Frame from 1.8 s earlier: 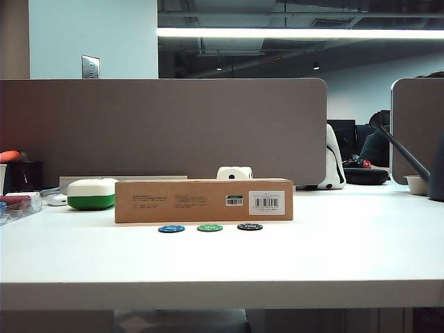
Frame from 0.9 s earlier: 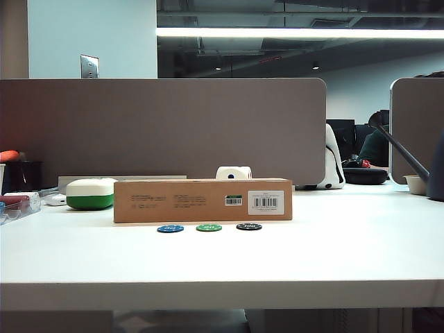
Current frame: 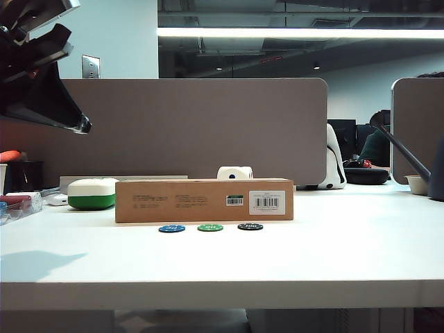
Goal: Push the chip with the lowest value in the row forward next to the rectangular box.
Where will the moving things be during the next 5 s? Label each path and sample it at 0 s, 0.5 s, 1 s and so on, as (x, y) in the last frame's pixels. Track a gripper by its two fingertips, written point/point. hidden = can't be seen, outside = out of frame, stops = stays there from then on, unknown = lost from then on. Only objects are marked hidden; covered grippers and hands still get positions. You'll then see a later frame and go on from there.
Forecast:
green poker chip: (210, 228) (210, 228) (210, 228) (210, 228) (210, 228) (211, 227) (217, 225) (222, 224) stops
robot's right gripper: outside outside (304, 9)/(304, 9) (219, 149)/(219, 149) (213, 235)/(213, 235) (206, 231)/(206, 231) (209, 228)/(209, 228) (212, 229)/(212, 229) (217, 227)/(217, 227) (228, 225)/(228, 225) (224, 219)/(224, 219)

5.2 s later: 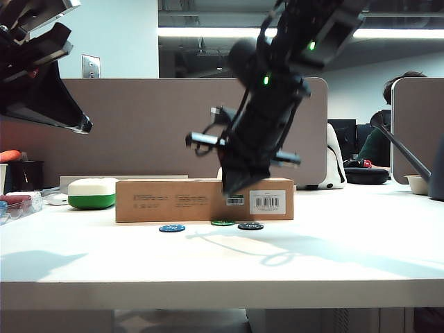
robot's left gripper: (90, 126)/(90, 126) (90, 126)/(90, 126) (90, 126)/(90, 126) (88, 116)/(88, 116) (6, 23)/(6, 23) outside outside outside outside outside outside
robot's right gripper: (222, 196)/(222, 196) (248, 154)/(248, 154) (312, 81)/(312, 81) (318, 45)/(318, 45) (314, 42)/(314, 42) stops

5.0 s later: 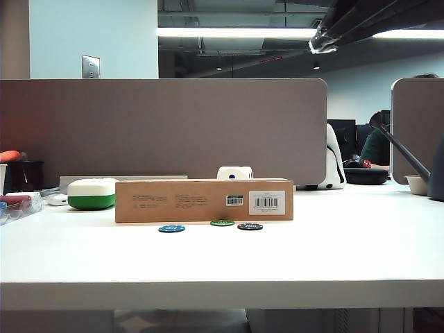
robot's right gripper: (315, 43)/(315, 43) (315, 43)/(315, 43) (355, 8)/(355, 8) outside outside outside outside stops

